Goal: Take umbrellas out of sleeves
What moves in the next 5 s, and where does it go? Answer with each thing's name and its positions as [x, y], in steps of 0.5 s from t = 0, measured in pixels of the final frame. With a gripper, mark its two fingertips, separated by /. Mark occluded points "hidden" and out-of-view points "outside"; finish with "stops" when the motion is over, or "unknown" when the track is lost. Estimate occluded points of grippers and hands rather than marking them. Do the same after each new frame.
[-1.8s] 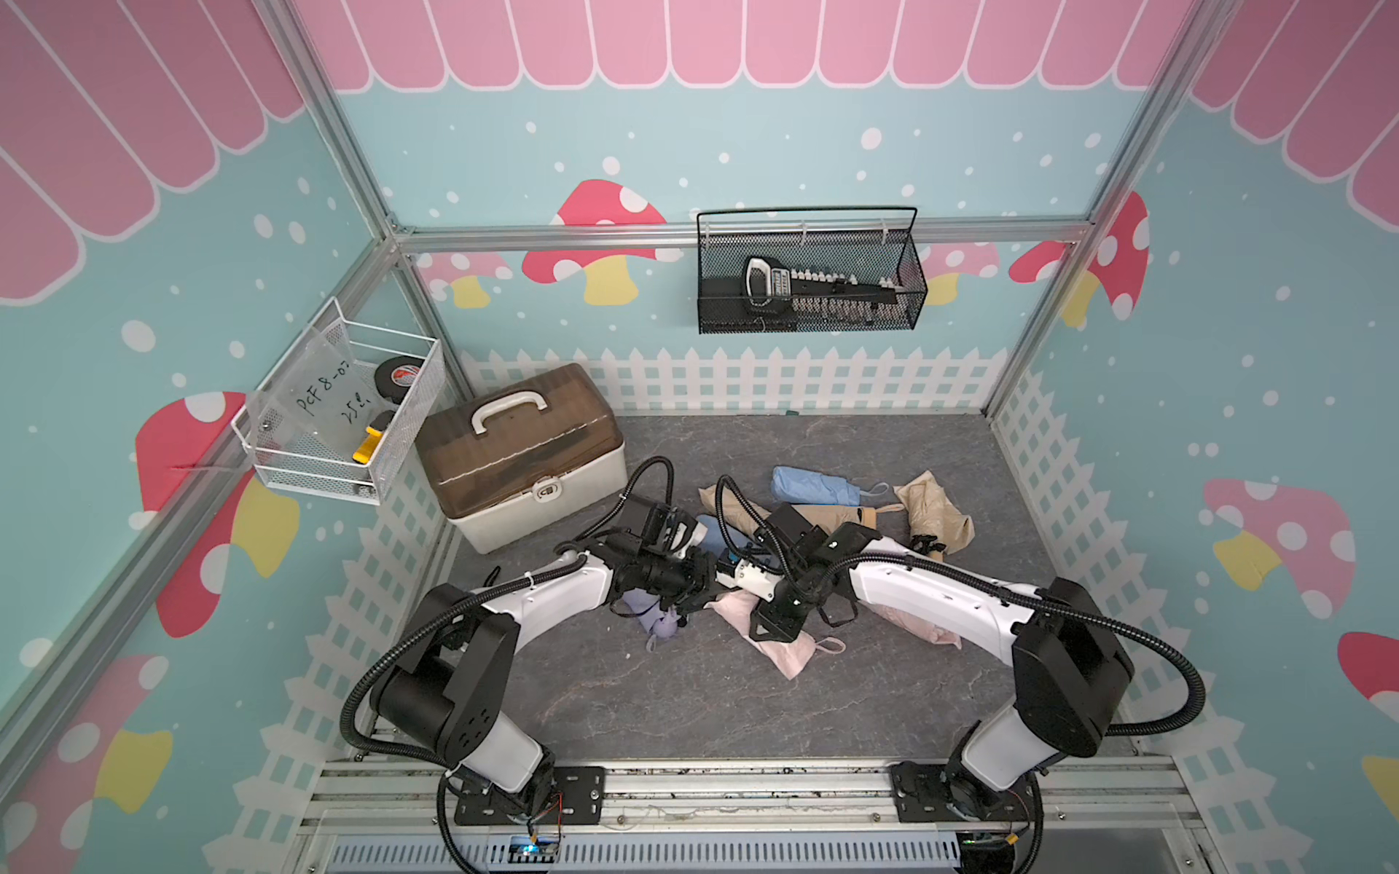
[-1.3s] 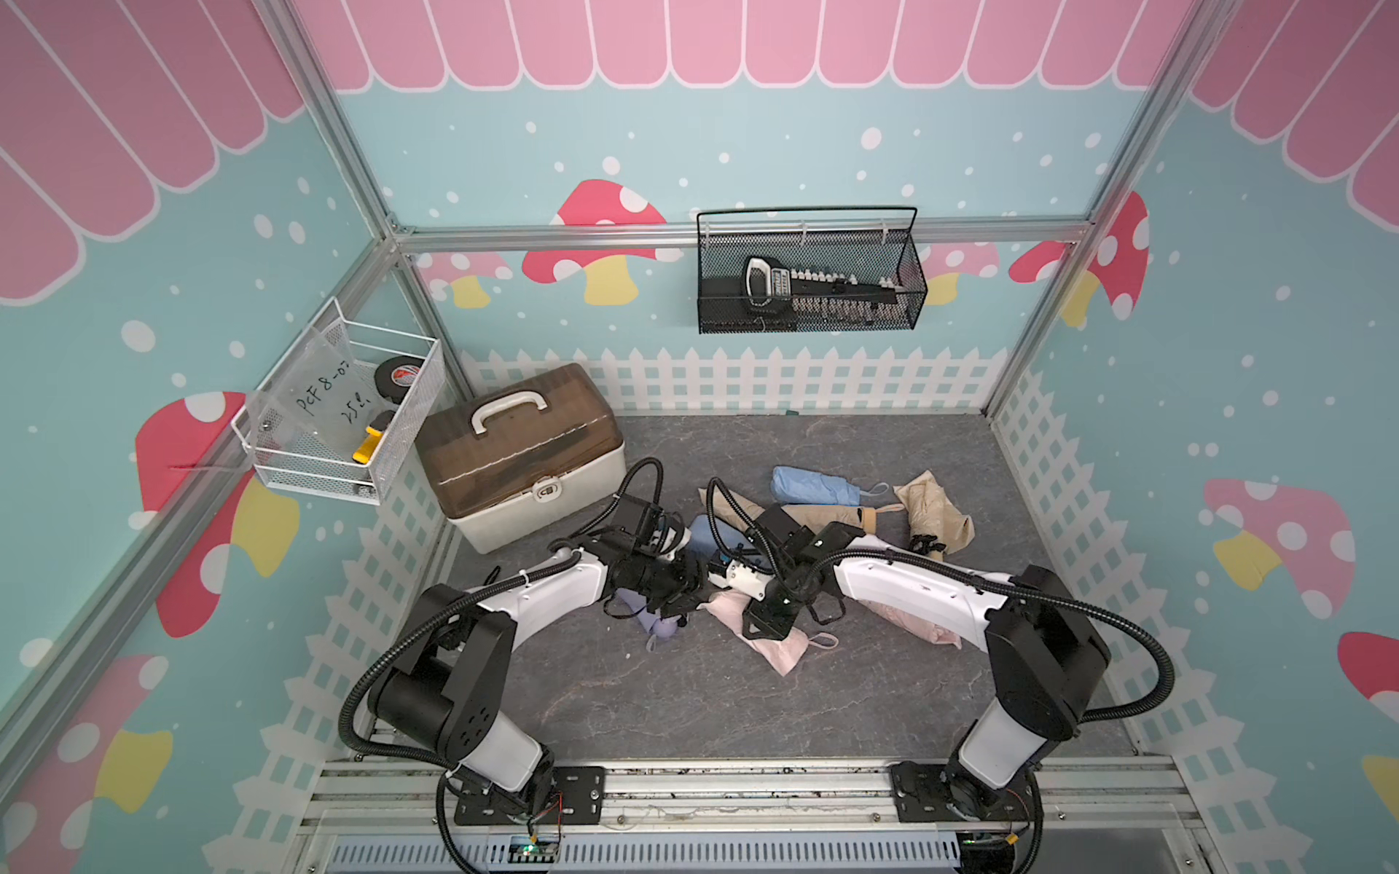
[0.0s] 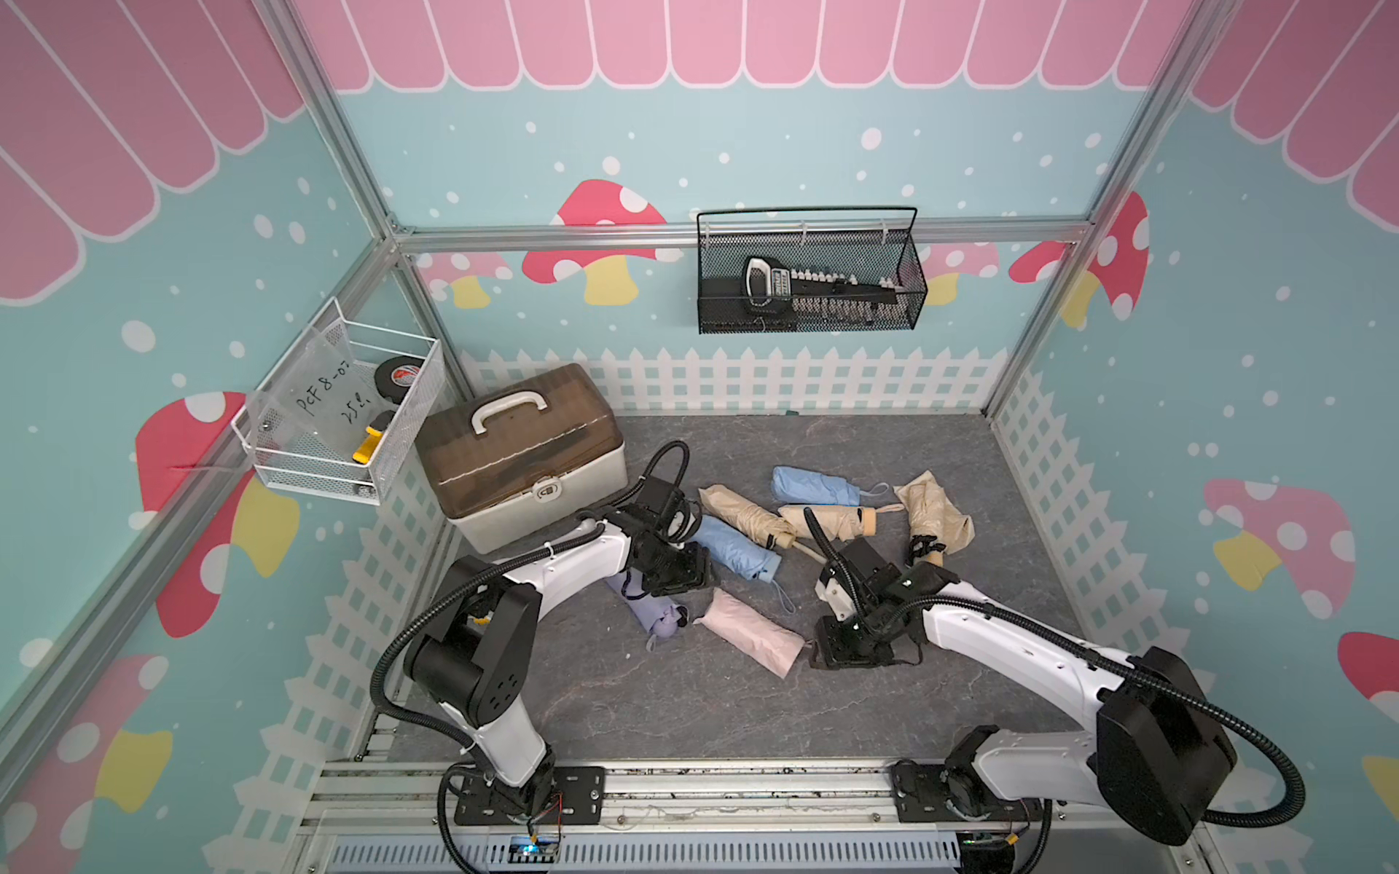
robot's left gripper: [688, 589]/[718, 583] [701, 592]/[728, 588] [707, 606]/[730, 602] [715, 606]/[730, 603] [716, 606]/[728, 604] [712, 603]/[720, 602] [714, 605]/[721, 604] [706, 611]/[731, 605] [712, 621]/[733, 613] [715, 615]/[717, 614] [687, 603]/[689, 602]
robot's right gripper: [812, 663]/[836, 662] [802, 672]/[820, 677] [790, 660]/[805, 667] [788, 649]/[800, 655] [784, 648]/[796, 655] [775, 645]/[784, 652] [774, 644]/[782, 650] [781, 639]/[786, 642] [785, 638]/[790, 640] [787, 637]/[793, 640] [802, 628]/[808, 631]

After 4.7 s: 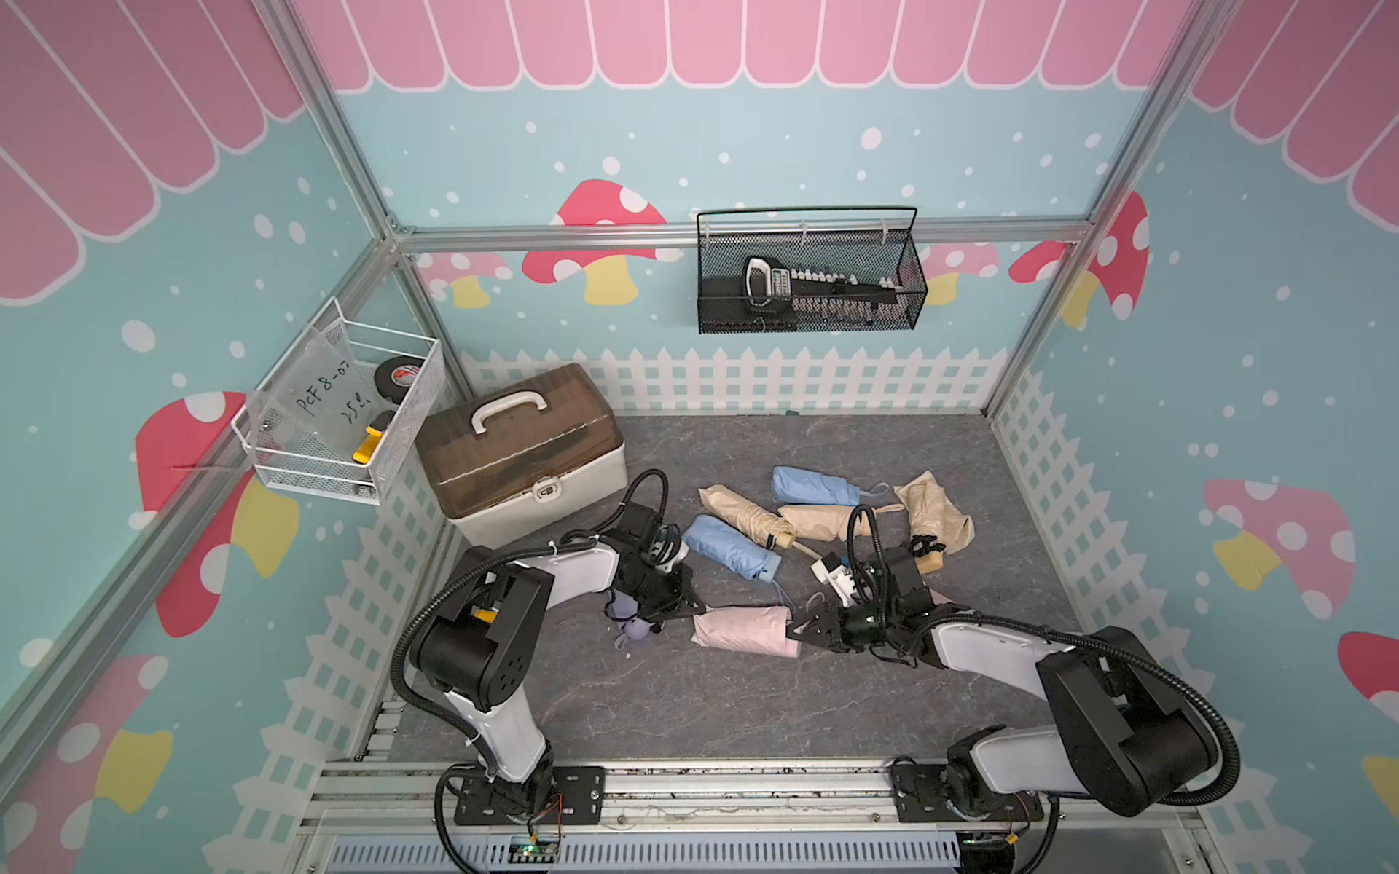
pink folding umbrella: [750, 629] [785, 616] [785, 621] [781, 618] [781, 617] [782, 620] [797, 618] [805, 599] [793, 593] [779, 604] [770, 621]
pink umbrella sleeve: [743, 629] [778, 614] [779, 619] [775, 616] [763, 612] [746, 609] [724, 602] [717, 602] [731, 611] [750, 624] [751, 629]
robot's left gripper: [701, 612]/[703, 611] [683, 600]/[685, 600] [719, 597]/[742, 585] [744, 587]/[751, 584] [738, 597]/[739, 597] [715, 594]/[717, 593] [686, 592]/[687, 592] [674, 589]/[675, 588] [702, 599]/[704, 599] [720, 599]/[721, 599] [722, 601]/[724, 600]
robot's right gripper: [788, 632]/[793, 634] [821, 625]/[828, 628] [819, 639]/[826, 641] [814, 639]/[821, 641] [809, 634]/[820, 642] [815, 629]/[822, 633] [832, 626]/[839, 630] [839, 618]/[845, 622] [828, 586]/[833, 590] [810, 611]/[814, 615] [802, 628]/[809, 633]

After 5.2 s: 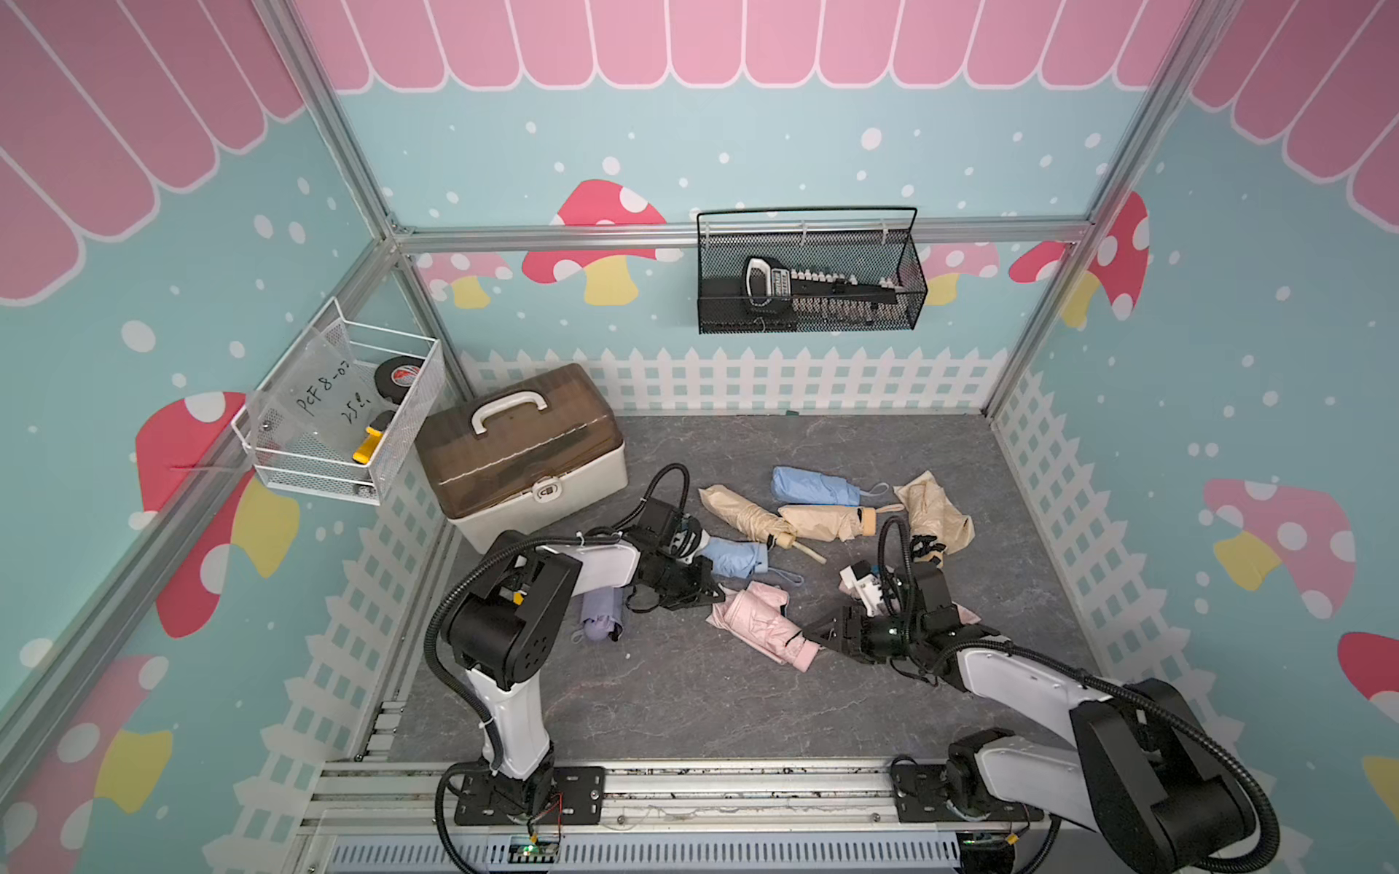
pink folding umbrella: [767, 627] [805, 645] [836, 661] stops
pink umbrella sleeve: [752, 631] [785, 651] [812, 665] stops
light blue folding umbrella: [728, 557] [766, 573] [796, 585] [795, 583] [789, 583] [778, 584] [745, 586] [719, 588] stops
light blue umbrella sleeve: [724, 557] [761, 573] [792, 585] [790, 583] [783, 583] [772, 584] [739, 586] [713, 588] stops
robot's left gripper: [723, 601]/[724, 600] [747, 618]/[748, 618] [784, 633]/[795, 632] [740, 605]/[768, 598] [692, 597]/[720, 587] [676, 601]/[704, 589] [655, 596]/[682, 582] [646, 592]/[672, 577] [652, 589]/[678, 575] [657, 582]/[682, 569] [660, 580]/[683, 569]
robot's right gripper: [804, 632]/[819, 640] [815, 573]/[842, 576] [814, 568]/[843, 572] [813, 565]/[848, 555] [783, 592]/[798, 556] [784, 600]/[794, 573] [740, 594]/[746, 575] [713, 579]/[732, 550] [768, 585]/[791, 586] [762, 583]/[781, 588] [762, 596]/[774, 602]

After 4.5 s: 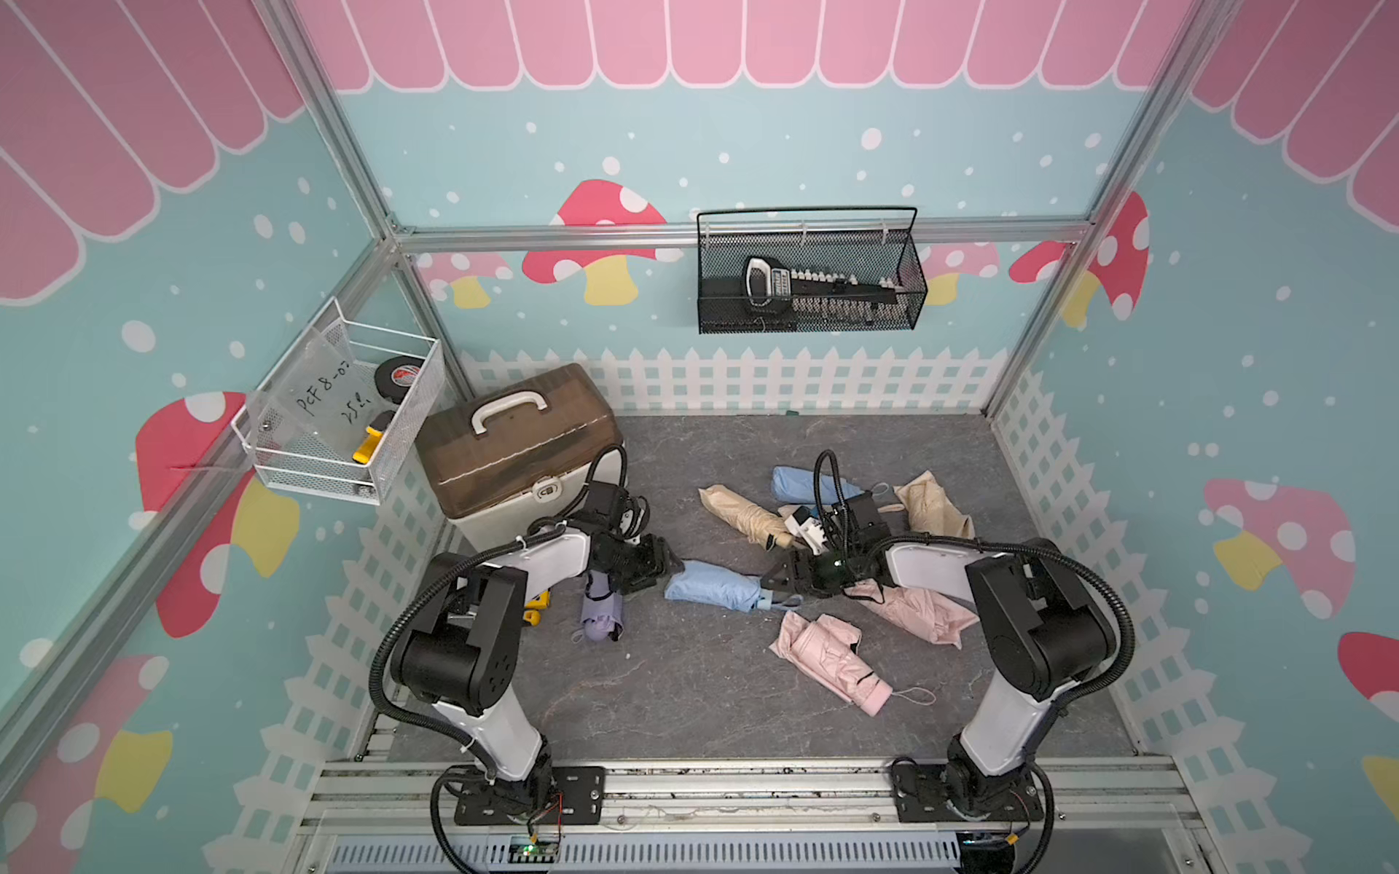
robot's left gripper: [657, 582]/[682, 569] [660, 580]/[683, 569] [668, 580]/[684, 572] [671, 578]/[686, 570] [666, 583]/[686, 568] [669, 575]/[670, 574] [661, 579]/[662, 578] [655, 579]/[656, 578] [651, 574]/[676, 557] [679, 568]/[701, 552] [695, 577]/[696, 576]
robot's right gripper: [762, 583]/[781, 588] [762, 596]/[774, 602] [760, 590]/[765, 594] [749, 590]/[755, 595] [747, 588]/[751, 592] [747, 588]/[751, 592] [757, 580]/[762, 583] [795, 573]/[800, 576] stops

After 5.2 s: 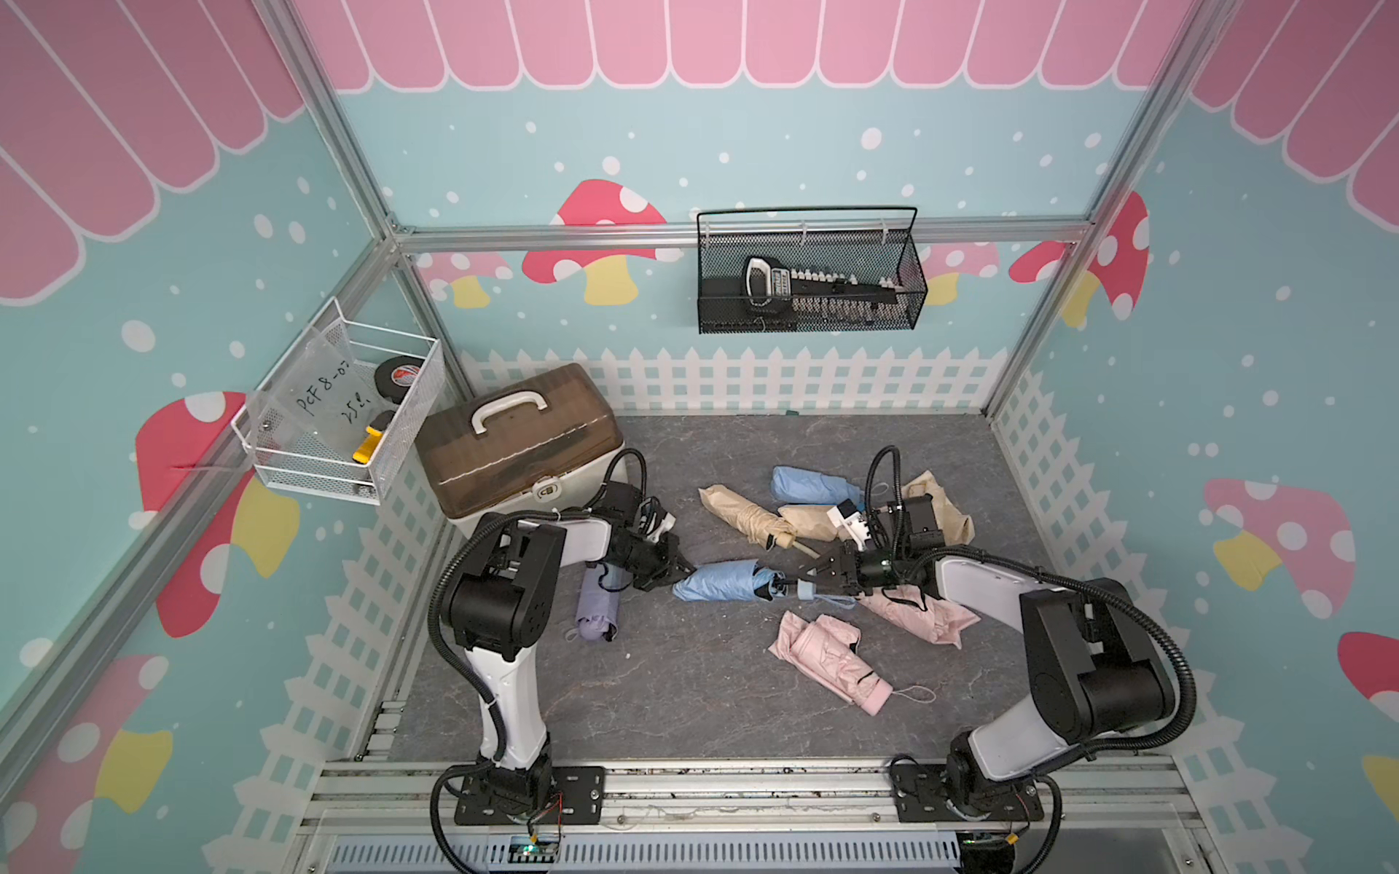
light blue folding umbrella: [739, 581] [734, 581] [743, 575] [766, 562] [744, 565] [739, 569] [741, 572] [745, 577] [753, 581] [765, 583] [765, 583]
robot's left gripper: [695, 577]/[697, 576] [679, 575]/[680, 573] [654, 569]/[656, 568] [651, 568]/[653, 567] [680, 573]/[681, 573] [683, 574]/[685, 574] [690, 577]/[691, 576] [693, 578]/[695, 577] [702, 579]/[703, 578] [692, 580]/[713, 568] [666, 555]/[699, 542]
robot's right gripper: [799, 574]/[804, 577] [802, 570]/[806, 574] [833, 554]/[837, 558] [857, 526]/[860, 530] [819, 523]/[822, 526] [811, 523]/[815, 527] [797, 540]/[800, 545] [773, 551]/[777, 555] [781, 564]/[801, 574] [801, 521]/[833, 513] [755, 517]/[785, 498]

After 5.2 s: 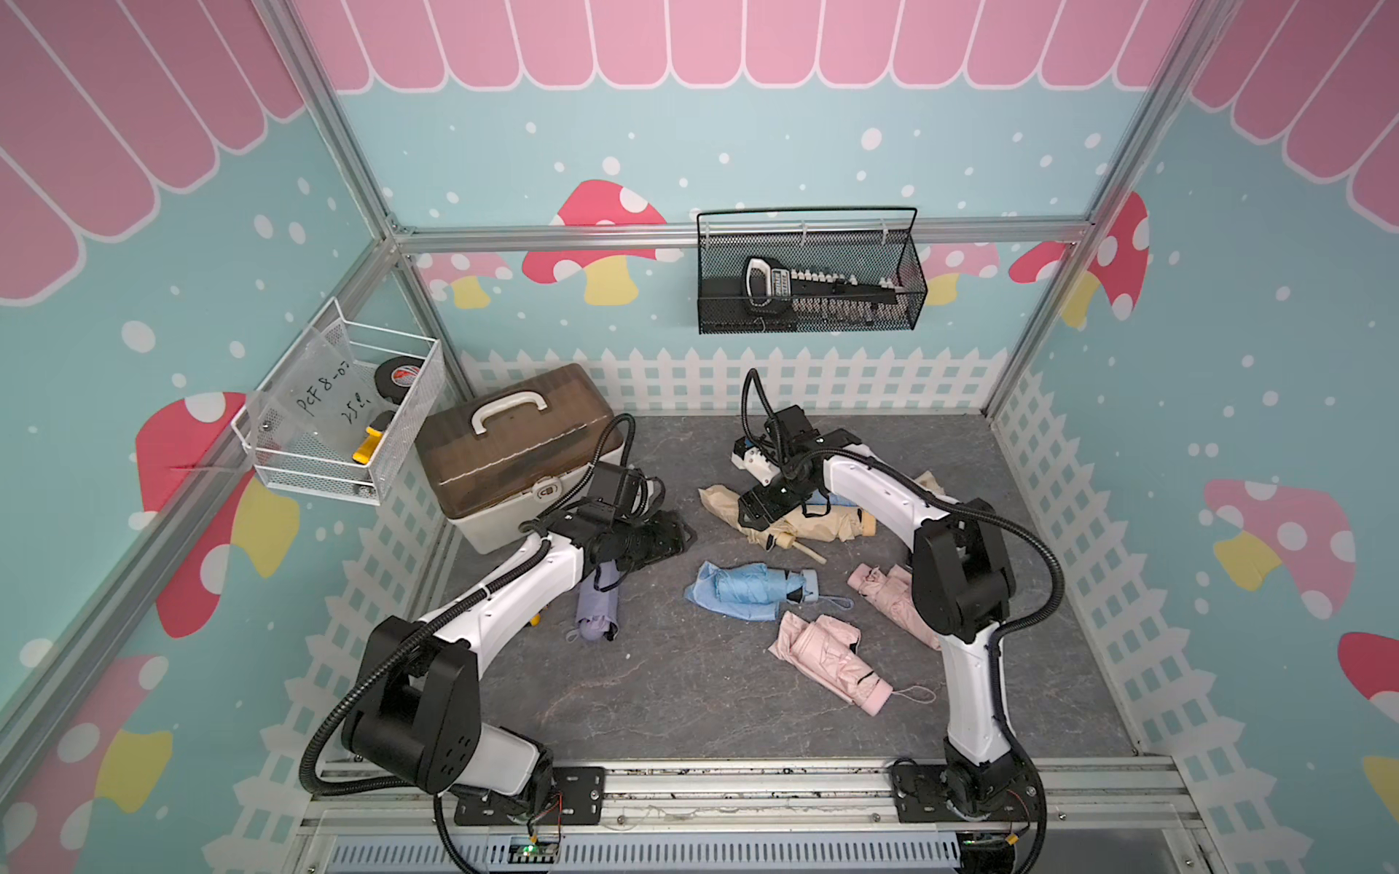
beige umbrella in sleeve: [745, 516] [748, 511] [730, 528] [714, 542] [713, 543] [713, 544] [710, 539] stops
robot's left gripper: [661, 551]/[694, 538] [638, 572]/[671, 556] [630, 569]/[663, 553] [636, 538]/[663, 522] [641, 525]/[668, 511] [655, 529]/[679, 517] [677, 524]/[678, 523] [663, 540]/[665, 539] stops
robot's right gripper: [743, 522]/[771, 502] [741, 521]/[763, 504] [728, 527]/[735, 520] [708, 551]/[712, 545] [703, 553]/[707, 547] [705, 551]/[709, 545] [704, 555]/[713, 543] [742, 517]/[759, 501] [729, 489]/[754, 487] [736, 492]/[754, 496] [736, 511]/[744, 516]

